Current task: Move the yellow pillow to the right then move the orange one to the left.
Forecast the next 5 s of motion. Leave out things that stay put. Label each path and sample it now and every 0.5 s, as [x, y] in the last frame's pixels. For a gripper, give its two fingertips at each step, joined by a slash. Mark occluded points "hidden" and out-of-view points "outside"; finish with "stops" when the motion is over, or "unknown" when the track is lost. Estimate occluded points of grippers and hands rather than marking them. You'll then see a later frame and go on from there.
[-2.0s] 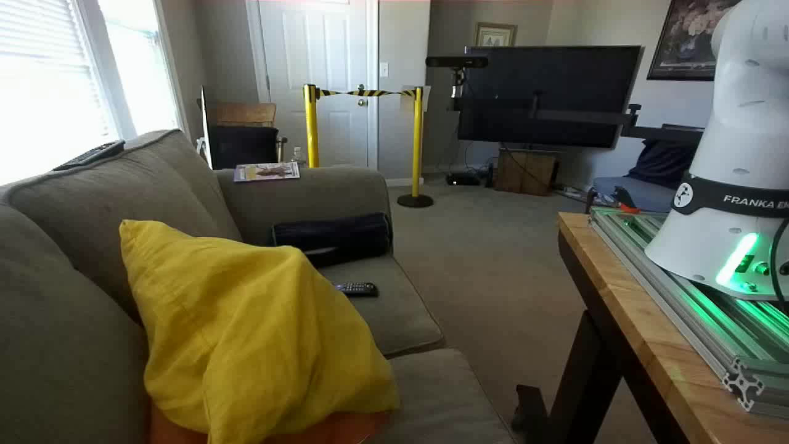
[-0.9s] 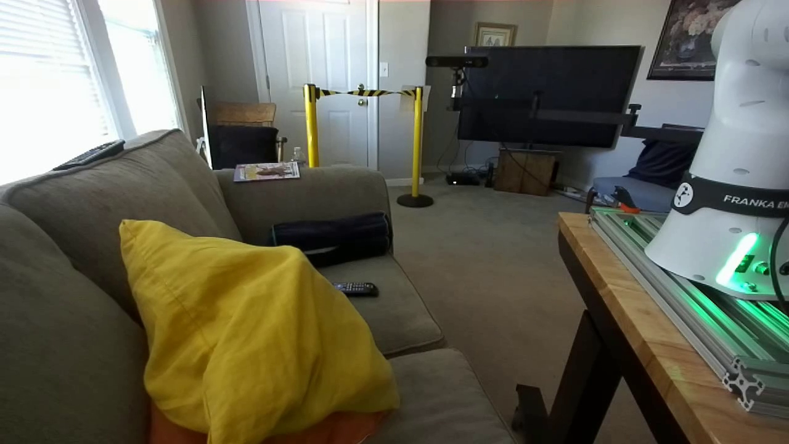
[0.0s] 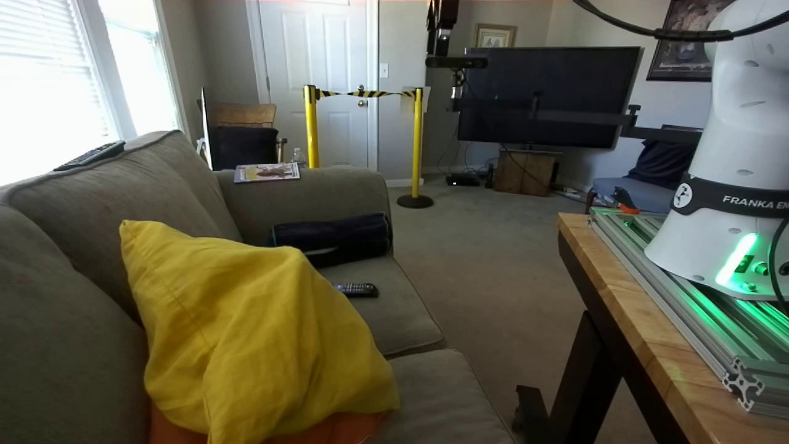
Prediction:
gripper: [431, 54]/[438, 56] [430, 54]/[437, 57] [364, 70]/[371, 81] [286, 108]/[291, 122] [264, 145]/[267, 155] [264, 146]/[267, 156] [260, 169]/[260, 179] [259, 212]/[253, 225] [265, 243]/[255, 258] [264, 263]/[256, 275] [257, 269]/[255, 272]

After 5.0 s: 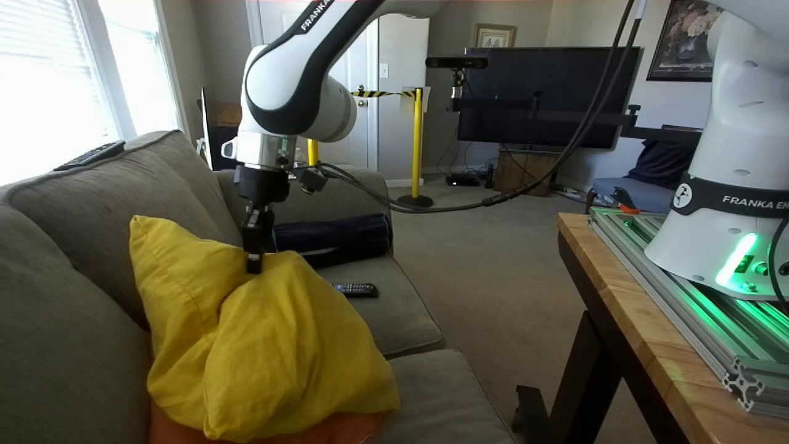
yellow pillow: [256, 335] [260, 304] [264, 273] [297, 215] [315, 221] [331, 231] [347, 238] [361, 234] [369, 235] [357, 250] [344, 266]
gripper: [257, 269]/[255, 272] [249, 258]/[249, 259] [256, 177]/[256, 178] [293, 142]/[292, 142] [312, 138]/[311, 138] [320, 140]/[319, 140] [354, 154]/[353, 154] [374, 157]/[373, 157] [368, 156]/[367, 156] [356, 164]/[356, 164] [337, 168]/[329, 171]

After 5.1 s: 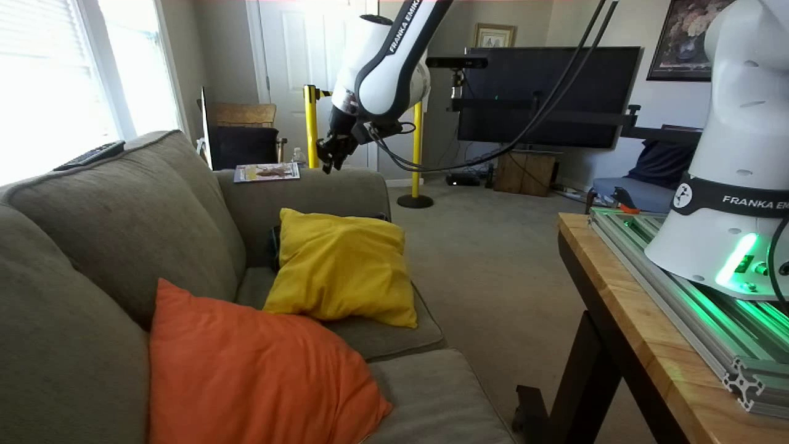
gripper: [335, 168]/[326, 172] [335, 166]/[320, 171] [302, 184]/[278, 194] [262, 219]/[237, 227] [260, 252]/[242, 262] [251, 266]/[235, 278] [249, 272]/[235, 286] [237, 312]/[225, 330] [235, 327]/[229, 338] [233, 334]/[233, 334] [221, 337]/[221, 337]

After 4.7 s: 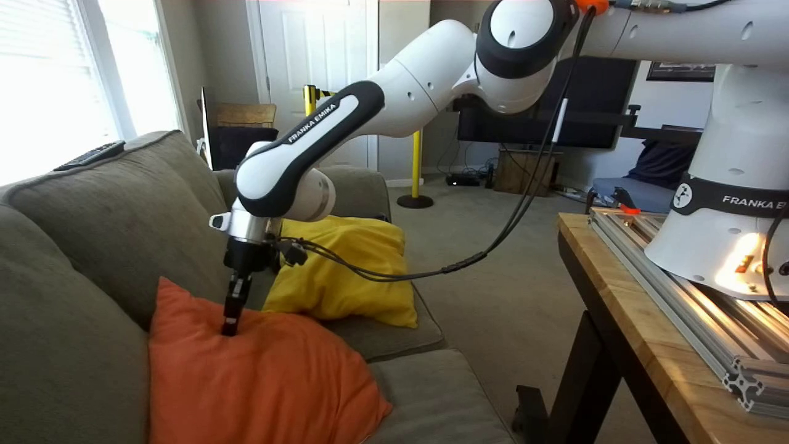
orange pillow: [255, 380] [255, 376] [254, 371] [251, 363] [256, 370] [260, 392] [263, 402] [268, 402] [281, 394] [287, 389] [276, 394]
gripper: [231, 335]/[231, 335] [217, 336]/[217, 336] [195, 332]/[195, 332] [169, 337]/[169, 337] [171, 335]/[171, 335] [213, 338]/[213, 338] [244, 340]/[244, 340] [259, 336]/[259, 336] [295, 331]/[294, 331] [318, 323]/[317, 323] [318, 309]/[312, 311]

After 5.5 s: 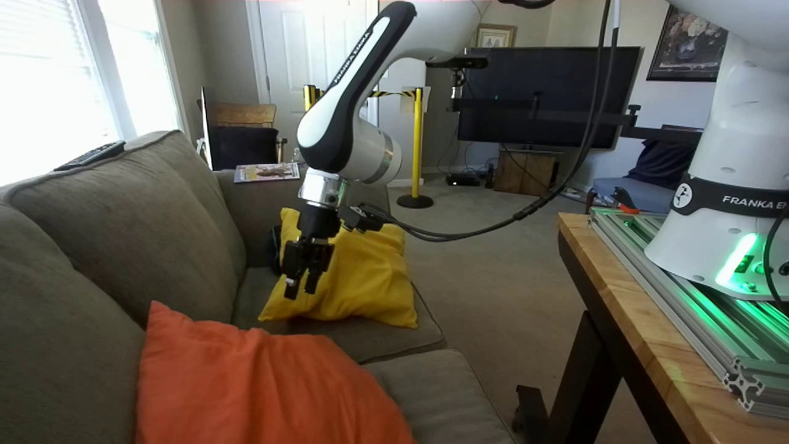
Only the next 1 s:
gripper: [309, 294]/[292, 299] [302, 282]/[284, 294] [308, 250]/[299, 260]

